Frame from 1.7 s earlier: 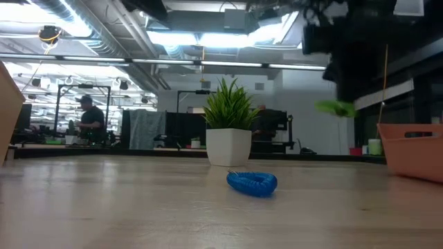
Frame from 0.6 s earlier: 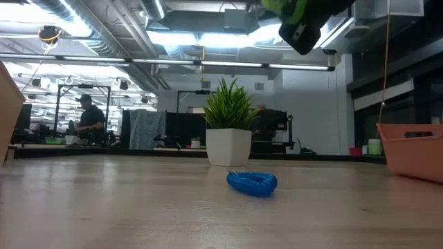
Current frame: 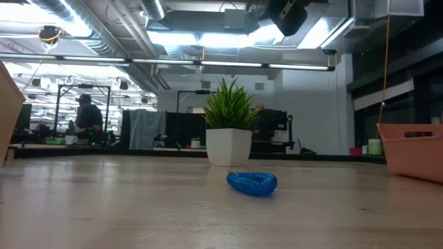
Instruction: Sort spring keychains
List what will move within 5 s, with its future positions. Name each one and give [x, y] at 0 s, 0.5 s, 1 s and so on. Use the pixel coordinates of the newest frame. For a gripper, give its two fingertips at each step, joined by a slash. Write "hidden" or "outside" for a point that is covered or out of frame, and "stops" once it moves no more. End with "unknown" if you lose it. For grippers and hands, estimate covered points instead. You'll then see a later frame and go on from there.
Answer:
green spring keychain: hidden hidden hidden hidden hidden hidden [154, 3] [106, 13] [58, 22] [19, 22] [1, 15]
robot's left gripper: outside outside outside outside [240, 6]/[240, 5] [189, 13]/[188, 12] [152, 3]/[151, 0] [116, 9]/[116, 6] [64, 13]/[64, 9] [10, 15]/[10, 12] outside
robot's right gripper: outside outside outside outside [272, 3]/[267, 14] [279, 14]/[275, 25] [293, 26]/[290, 34] [304, 18]/[299, 23] [292, 30]/[288, 33] [294, 36]/[291, 39] [297, 45]/[293, 47]

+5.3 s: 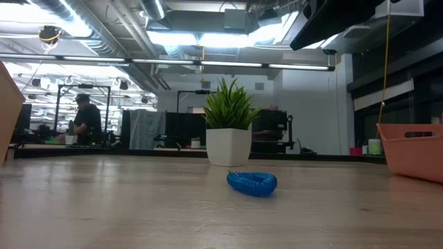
robot's left gripper: outside outside outside outside [81, 19]/[79, 9] outside [232, 72]/[230, 65] [243, 133]/[243, 129] [243, 171]/[244, 170] [244, 170]/[247, 168] [248, 189]/[252, 192]
robot's right gripper: [297, 45]/[293, 48] [297, 45]/[293, 48] [297, 45]/[293, 47] [297, 45]/[293, 48] [305, 46]/[301, 51] [299, 55]/[296, 58] [336, 38]/[329, 42] [340, 43]/[334, 47] stops

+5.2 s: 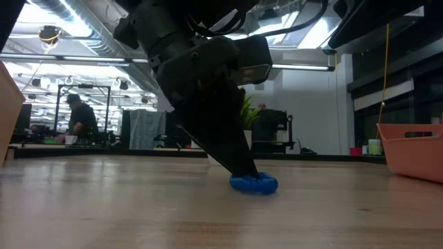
blue spring keychain: [253, 183] [255, 182] [254, 143] [253, 102] [251, 60] [255, 52] [260, 50] [263, 56] [272, 66] [305, 77] hidden
robot's left gripper: [248, 189]/[251, 192] [248, 187]/[249, 187] [236, 120]/[237, 120] [236, 64]/[236, 64] [247, 43]/[248, 43] [249, 37]/[250, 37] [252, 35]/[253, 35] [262, 46]/[267, 46] [254, 47]/[268, 46] [236, 67]/[249, 67] [235, 68]/[248, 69]
robot's right gripper: [337, 42]/[331, 45] [337, 42]/[331, 45] [325, 32]/[320, 37] [292, 47]/[289, 50] [274, 45]/[271, 52] [264, 49]/[261, 58] [262, 53]/[261, 56] [266, 56]/[265, 58] [274, 64]/[273, 65] [304, 78]/[303, 78] [367, 72]/[366, 74]

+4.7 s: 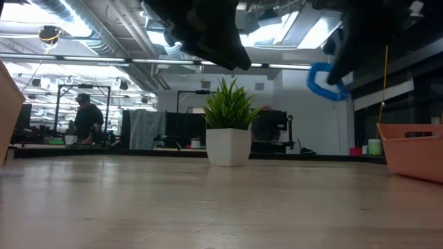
robot's left gripper: [236, 67]/[249, 68] [235, 68]/[247, 70] [235, 69]/[246, 72] [238, 79]/[249, 82] [239, 79]/[249, 82] [239, 80]/[249, 82] [241, 83]/[251, 84] [244, 89]/[253, 87] [247, 84]/[257, 80] [248, 85]/[258, 81] [254, 86]/[265, 80]
robot's right gripper: [325, 81]/[324, 82] [441, 62]/[438, 65] outside outside outside outside outside [408, 85]/[395, 86] outside outside outside

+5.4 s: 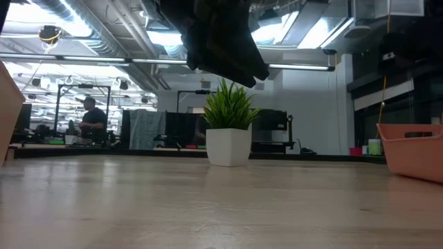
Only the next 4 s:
robot's left gripper: [255, 85]/[266, 79] [260, 84]/[269, 75] [264, 73]/[269, 55] [229, 72]/[227, 54] [124, 31]/[103, 10] [102, 25]/[78, 5] [95, 48]/[75, 32] [108, 57]/[98, 47] [113, 54]/[103, 44]
robot's right gripper: [409, 28]/[388, 37] [382, 51]/[367, 54] [377, 52]/[363, 56] stops

